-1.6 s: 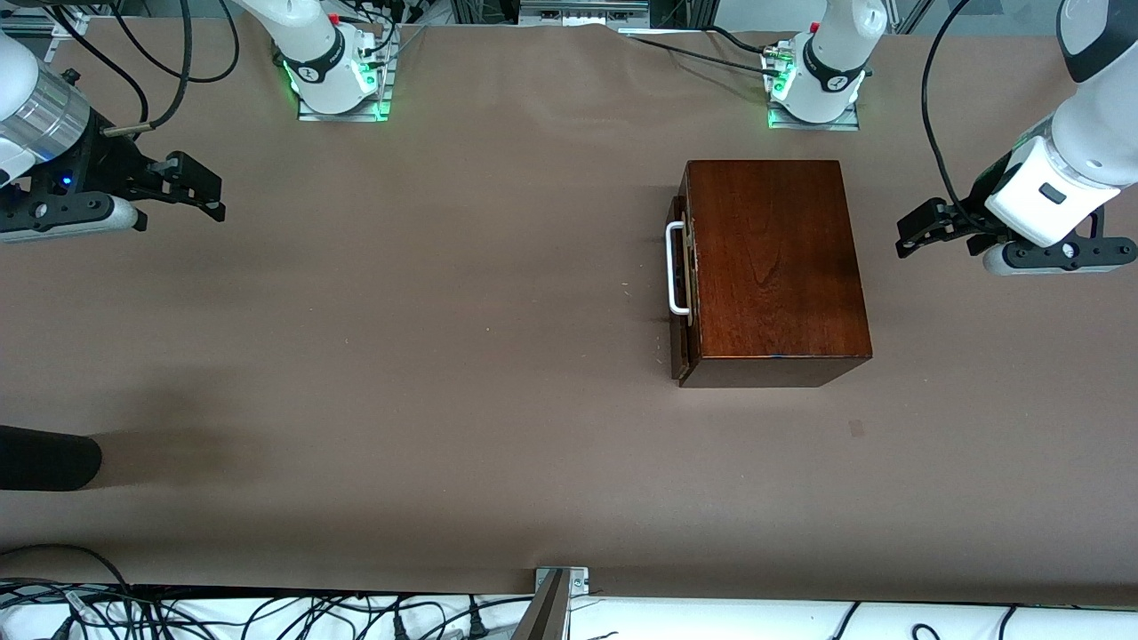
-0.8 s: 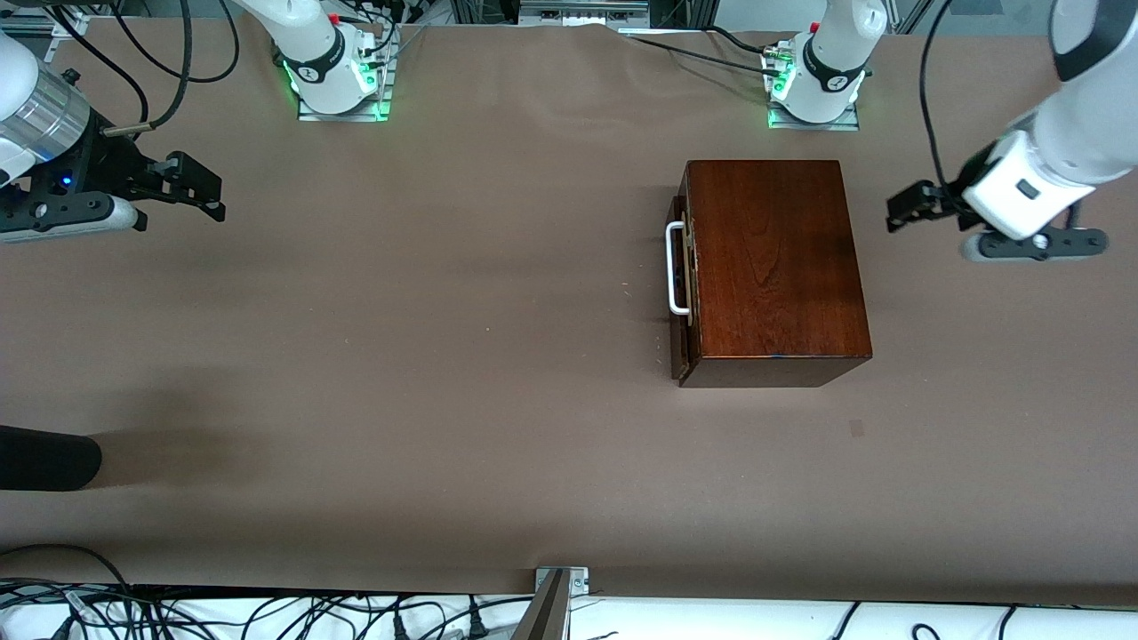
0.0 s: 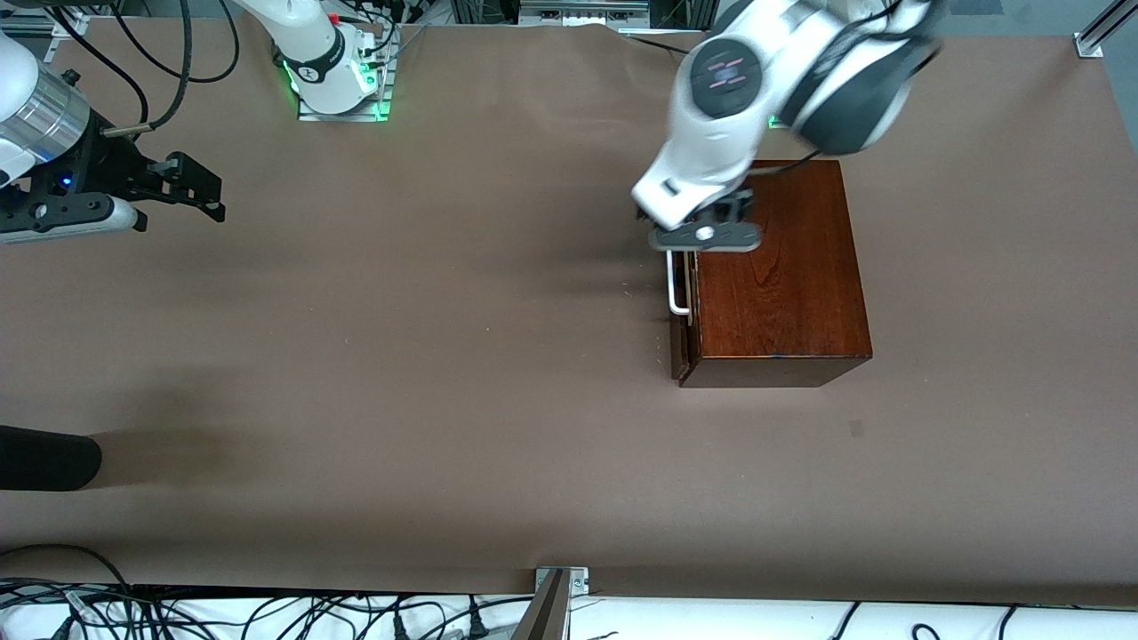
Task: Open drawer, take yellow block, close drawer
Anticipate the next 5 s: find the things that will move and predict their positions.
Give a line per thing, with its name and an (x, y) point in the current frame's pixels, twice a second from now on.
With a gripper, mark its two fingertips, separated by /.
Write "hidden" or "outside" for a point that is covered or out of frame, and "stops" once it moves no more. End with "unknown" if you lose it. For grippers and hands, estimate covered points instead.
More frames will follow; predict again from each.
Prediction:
wooden drawer with white handle: (754, 272) (754, 272) (754, 272) (754, 272) (748, 272) (731, 272) (704, 272) (686, 272) stops
robot's left gripper: (661, 220)/(720, 221) (641, 244)/(695, 242) (636, 254)/(687, 253) (631, 261)/(681, 262) (622, 265)/(670, 267) (597, 269)/(645, 272) (565, 268)/(613, 274) (549, 271)/(598, 278) (593, 258)/(649, 262) (715, 241)/(783, 246) (869, 247)/(942, 254)
robot's right gripper: (149, 225)/(220, 217) (149, 225)/(220, 217) (149, 225)/(220, 217) (149, 225)/(220, 217) (149, 225)/(220, 217) (149, 225)/(220, 217) (149, 225)/(220, 217) (148, 225)/(219, 217) (150, 230)/(221, 221) (199, 228)/(269, 211) (369, 208)/(425, 174)

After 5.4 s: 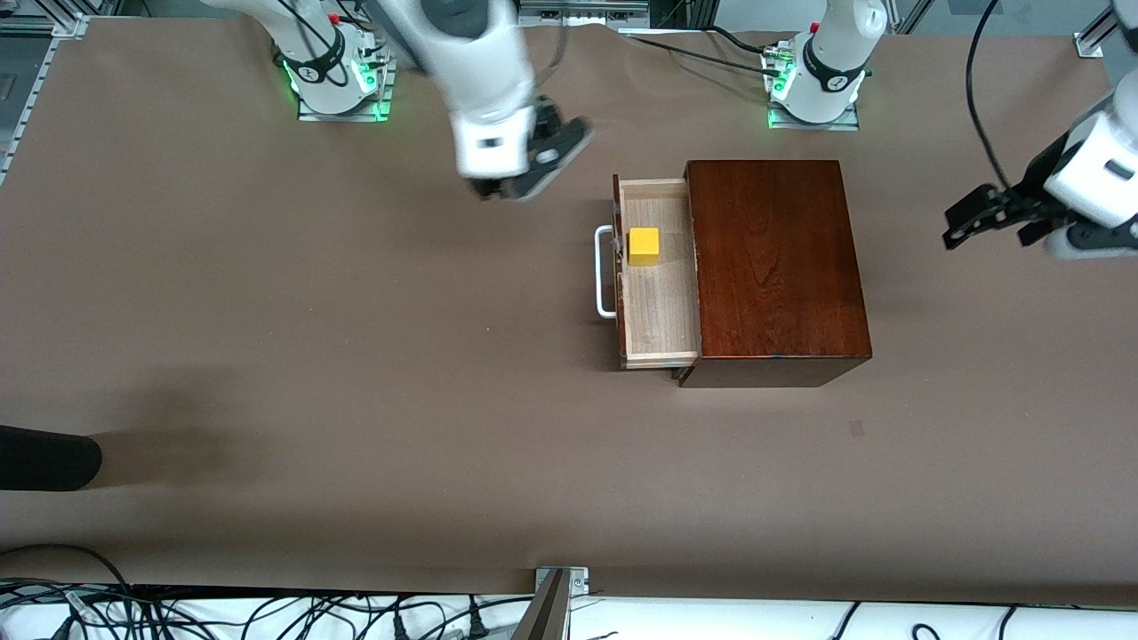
yellow block: (644, 245) (644, 245) (644, 245) (644, 245) (644, 244) (644, 242) (644, 241) (558, 253) (429, 273) (299, 292) (290, 293)
robot's left gripper: (950, 236)/(1021, 232) (933, 213)/(1005, 211) (934, 213)/(1006, 211) (934, 213)/(1006, 211) (934, 213)/(1006, 211) (934, 212)/(1006, 211) (932, 212)/(1004, 211) (932, 212)/(1004, 211) (885, 193)/(956, 203) (728, 159)/(769, 203) (574, 167)/(596, 218)
robot's right gripper: (503, 193)/(546, 152) (626, 204)/(643, 158) (651, 239)/(650, 194) (648, 253)/(642, 210) (650, 261)/(645, 219) (647, 264)/(642, 230) (646, 260)/(642, 235) (635, 247)/(639, 220) (494, 306)/(517, 274) (277, 317)/(313, 289) (249, 293)/(285, 281)

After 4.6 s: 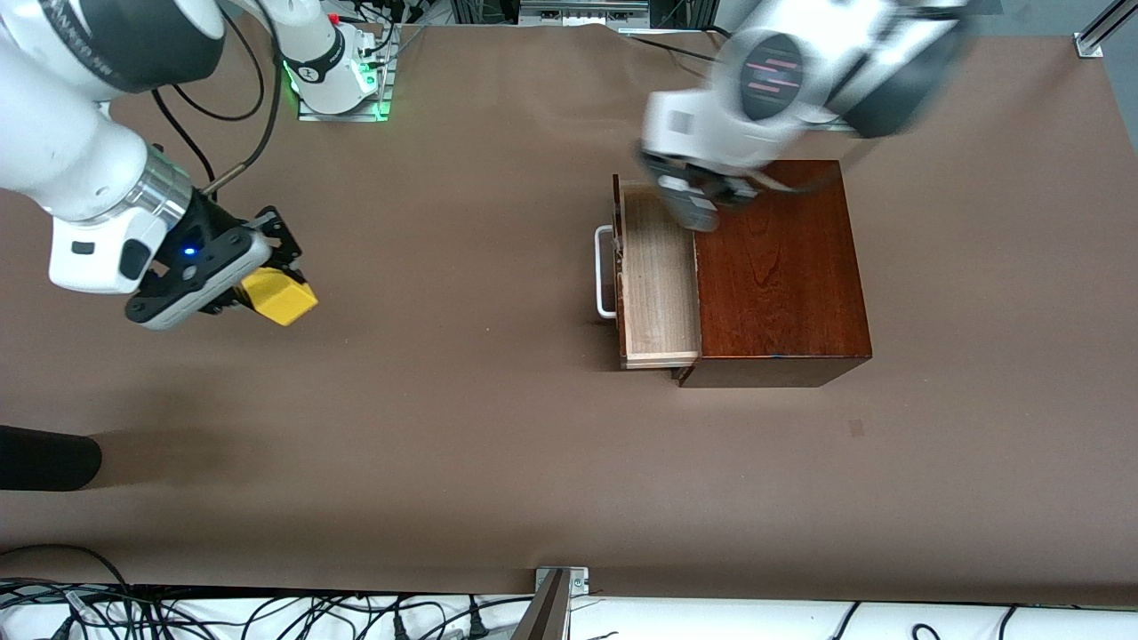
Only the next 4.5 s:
wooden drawer with white handle: (683, 272) (683, 272) (683, 272) (714, 272) (754, 272) stops
yellow block: (281, 295) (292, 293) (305, 294) (321, 303) (331, 310) stops
robot's left gripper: (692, 150)/(730, 197) (566, 177)/(583, 229) (575, 230)/(573, 279) (623, 232)/(622, 281) (663, 240)/(667, 290) (691, 217)/(701, 276) (859, 223)/(900, 286) (921, 225)/(996, 254) (930, 207)/(998, 207) (937, 234)/(1004, 231)
robot's right gripper: (266, 309)/(302, 284) (254, 294)/(289, 283) (286, 293)/(317, 291) (309, 304)/(337, 304) (316, 312)/(343, 311) (322, 313)/(348, 312) (299, 317)/(347, 315) (228, 299)/(290, 292) (186, 261)/(255, 247) (156, 258)/(227, 244)

